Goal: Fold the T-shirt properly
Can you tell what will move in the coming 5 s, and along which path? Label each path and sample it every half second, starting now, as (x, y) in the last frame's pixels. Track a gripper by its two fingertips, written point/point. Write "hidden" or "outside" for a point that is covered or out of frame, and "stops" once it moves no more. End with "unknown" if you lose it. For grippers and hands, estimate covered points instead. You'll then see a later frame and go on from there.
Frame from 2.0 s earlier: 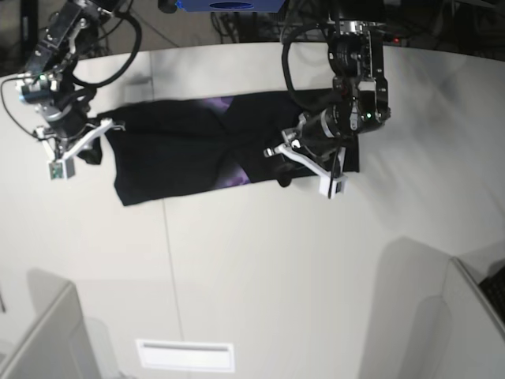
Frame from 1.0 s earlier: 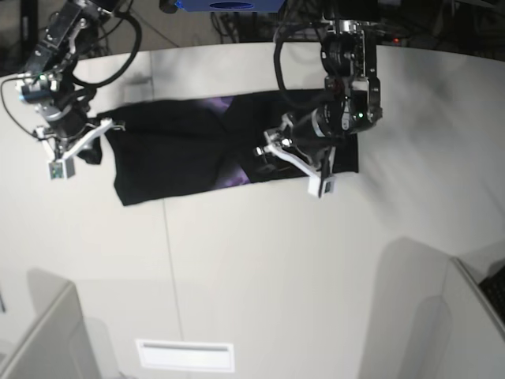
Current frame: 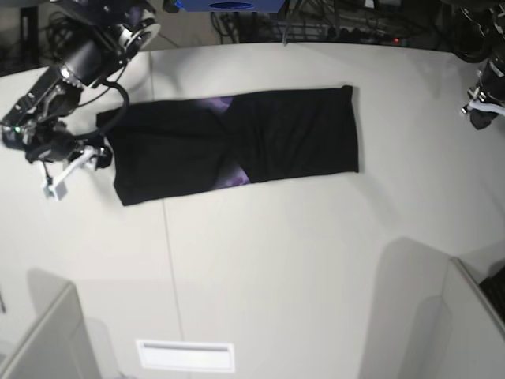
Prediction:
black T-shirt with sun print: (230, 144) (230, 144) (230, 144) (230, 144) (227, 144) (219, 143) (210, 143) (220, 141) (236, 138) (249, 137) (250, 137)
left gripper: (109, 156)/(104, 166) (116, 156)/(111, 167) (126, 157)/(122, 168) (138, 158)/(134, 166) (142, 158)/(138, 165) (143, 163)/(139, 169) (144, 168)/(139, 173) (184, 162)/(179, 168) (231, 156)/(226, 161) (269, 151)/(265, 156) (275, 152)/(271, 157)
right gripper: (473, 123)/(480, 129) (465, 105)/(471, 109) (449, 98)/(455, 102) (422, 112)/(429, 117) (391, 127)/(397, 132) (354, 134)/(359, 138) (317, 141)/(321, 145) (307, 139)/(312, 143) stops

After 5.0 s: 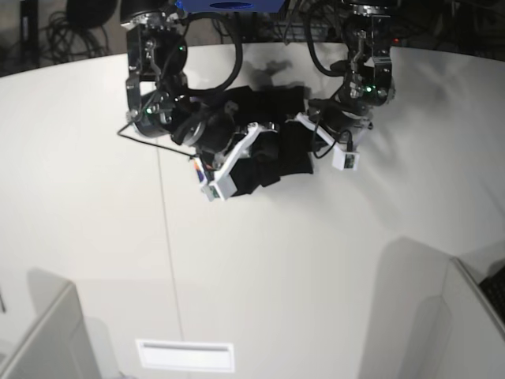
black T-shirt with sun print: (250, 137) (252, 137) (252, 137) (252, 136) (255, 135) (256, 133) (259, 134) (260, 135) (260, 135) (260, 135) (254, 132)
left gripper: (275, 152)/(271, 157) (282, 149)/(279, 155) (284, 147)/(281, 153) (290, 147)/(286, 159) (340, 131)/(336, 142) (258, 164)/(251, 172) (320, 151)/(314, 161) (336, 170)/(328, 180) (183, 174)/(175, 182) (119, 171)/(112, 177) (93, 167)/(86, 172)
right gripper: (308, 138)/(312, 142) (308, 138)/(312, 142) (343, 133)/(350, 139) (422, 92)/(428, 96) (436, 94)/(443, 98) (473, 90)/(480, 95) (461, 93)/(467, 97) (443, 92)/(449, 96) (318, 123)/(357, 130) (286, 125)/(298, 140) (287, 130)/(293, 137)

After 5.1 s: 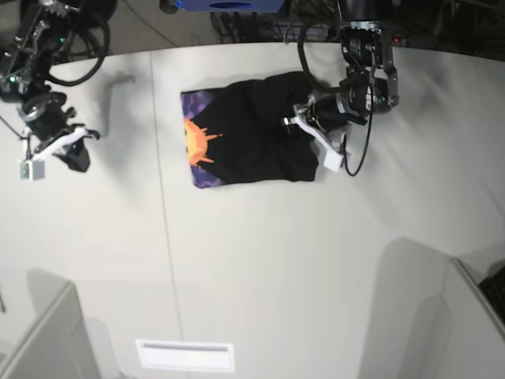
black T-shirt with sun print: (252, 132) (254, 142) (215, 161) (215, 146) (215, 139) (214, 144) (213, 149) stops
left gripper: (88, 166)/(80, 171) (74, 147)/(68, 152) (78, 133)/(72, 140) (83, 135)/(76, 141) (86, 135)/(79, 140) (90, 130)/(82, 135) (93, 125)/(86, 130) (90, 132)/(83, 137) outside outside outside
right gripper: (287, 131)/(292, 137) (261, 178)/(263, 185) (197, 201)/(198, 208) (202, 187)/(203, 194) (206, 178)/(207, 196) (207, 180)/(211, 225) (209, 182)/(214, 254) (206, 194)/(238, 282) outside outside outside

